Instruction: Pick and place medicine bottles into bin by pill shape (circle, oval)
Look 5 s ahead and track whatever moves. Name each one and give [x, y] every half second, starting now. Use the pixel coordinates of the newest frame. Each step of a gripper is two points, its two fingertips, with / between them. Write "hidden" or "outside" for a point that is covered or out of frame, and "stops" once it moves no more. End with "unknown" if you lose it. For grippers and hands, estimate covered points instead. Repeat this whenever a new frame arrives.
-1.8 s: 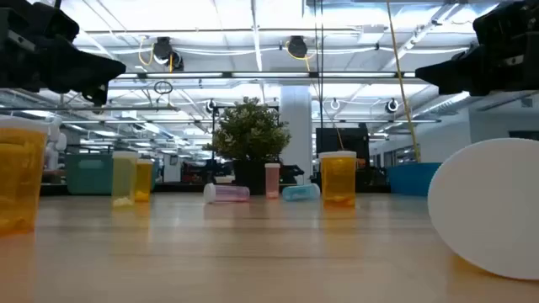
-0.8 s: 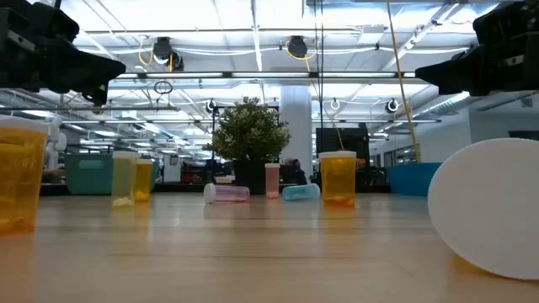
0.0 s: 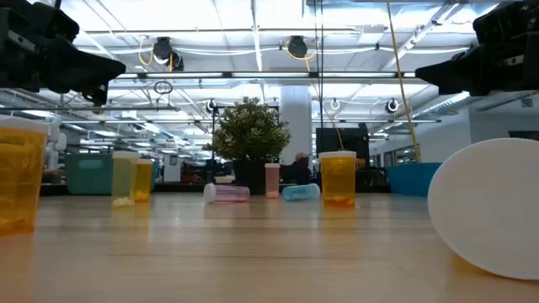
robot's left gripper: [124, 70]/[122, 68] [124, 70]/[122, 68] [124, 69]/[122, 68] [124, 69]/[121, 68] [124, 69]/[122, 67] [126, 59]/[123, 57] [127, 53]/[125, 51] outside outside outside outside
robot's right gripper: [418, 87]/[418, 87] [418, 87]/[418, 87] [418, 87]/[418, 87] [418, 87]/[418, 87] [418, 87]/[418, 87] [418, 87]/[418, 87] [418, 87]/[418, 87] [418, 87]/[418, 87] [418, 89]/[418, 89] [416, 62]/[416, 62] outside

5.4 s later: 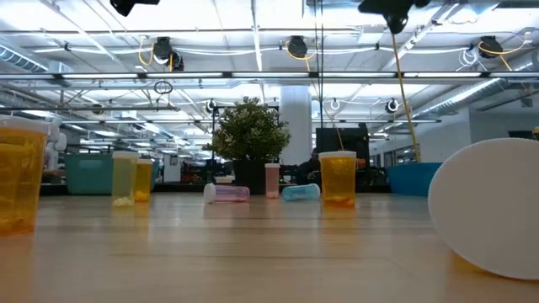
robot's left gripper: [160, 5]/[159, 3] [169, 41]/[168, 39] [156, 86]/[154, 84] [145, 116]/[131, 112] [150, 142]/[132, 144] [153, 157]/[137, 160] [153, 165]/[137, 169] [151, 167]/[135, 172] [154, 167]/[141, 171] [149, 168]/[141, 170] [149, 168]/[141, 170]
robot's right gripper: [359, 11]/[359, 11] [347, 36]/[347, 36] [347, 36]/[347, 36] [342, 38]/[342, 38] stops

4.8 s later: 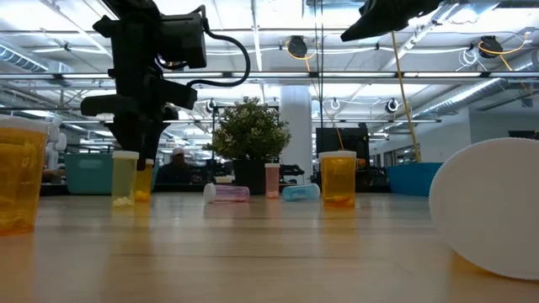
small orange pill bottle: [143, 180] [138, 170] [140, 136] [144, 97] [135, 84] [139, 96] [141, 122] [142, 147] [142, 158] hidden hidden
robot's left gripper: [149, 168]/[141, 170] [142, 162]/[134, 163] [157, 123]/[150, 123] [153, 86]/[148, 85] [136, 77]/[133, 77] [141, 89]/[140, 89] [140, 118]/[141, 119] [141, 142]/[144, 144] [141, 154]/[144, 156] [139, 167]/[143, 169] [138, 169]/[143, 172]

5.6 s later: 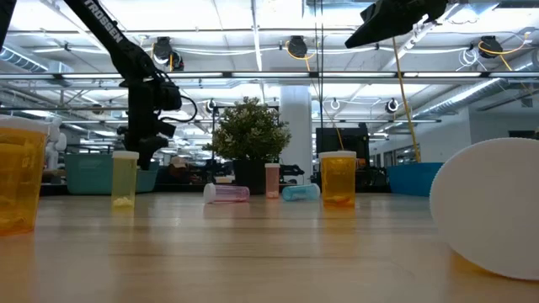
robot's left gripper: [137, 166]/[144, 171] [146, 135]/[154, 138] [176, 96]/[182, 94] [202, 75]/[205, 72] [220, 89]/[224, 87] [245, 71]/[250, 65] [255, 95]/[260, 92] [262, 117]/[266, 117] [266, 135]/[270, 135] [269, 156]/[274, 159] [271, 161]/[275, 165]
robot's right gripper: [347, 45]/[347, 45] [347, 45]/[347, 45] [346, 45]/[346, 45] [317, 86]/[317, 86] [307, 133]/[306, 133] [311, 140]/[310, 139] [326, 159]/[324, 159] [335, 170]/[333, 170] [333, 169]/[331, 169] [351, 179]/[348, 178] [356, 163]/[353, 162]

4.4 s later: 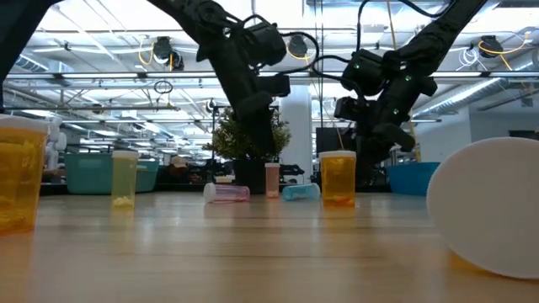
pink pill bottle: [272, 181] [272, 181] [272, 181] [272, 181] [272, 181] [272, 181] [270, 177] [258, 155] [230, 107] [190, 75] [165, 85]
robot's left gripper: [268, 153]/[272, 155] [272, 161]/[276, 165] [270, 169]/[274, 173] [270, 169]/[274, 173] [271, 169]/[275, 173] [271, 169]/[275, 173] [271, 170]/[273, 172] [264, 154]/[266, 155] [231, 98]/[230, 96] [185, 58]/[186, 57] [157, 82]/[159, 82]
robot's right gripper: [347, 178]/[345, 177] [356, 166]/[353, 166] [360, 158]/[357, 157] [360, 157]/[357, 157] [360, 157]/[357, 157] [360, 158]/[357, 157] [360, 158]/[357, 157] [360, 158]/[357, 157] [360, 158]/[357, 158] [360, 158]/[358, 158] [351, 145]/[349, 145]

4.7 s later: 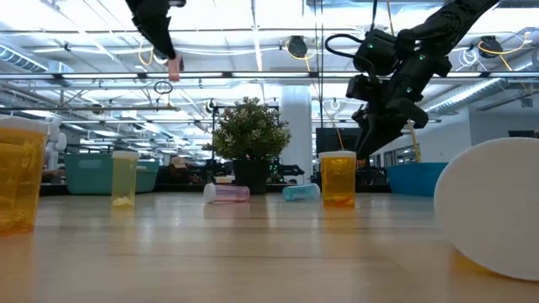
pink pill bottle: [174, 66] [159, 97] [144, 128] [140, 135] [138, 135] [136, 135] hidden hidden hidden hidden hidden
robot's left gripper: [171, 61]/[173, 60] [146, 99]/[150, 100] [137, 129]/[143, 130] [134, 127]/[140, 128] [142, 124]/[150, 125] [129, 137]/[138, 139] [123, 155]/[133, 158] [121, 165]/[131, 168] [124, 166]/[134, 168] stops
robot's right gripper: [357, 156]/[354, 156] [350, 127]/[348, 128] [351, 99]/[349, 100] [348, 96]/[345, 96] [347, 95]/[345, 95] [339, 87]/[337, 86] [339, 87]/[338, 86] [342, 91]/[340, 91] [344, 95]/[343, 94] stops

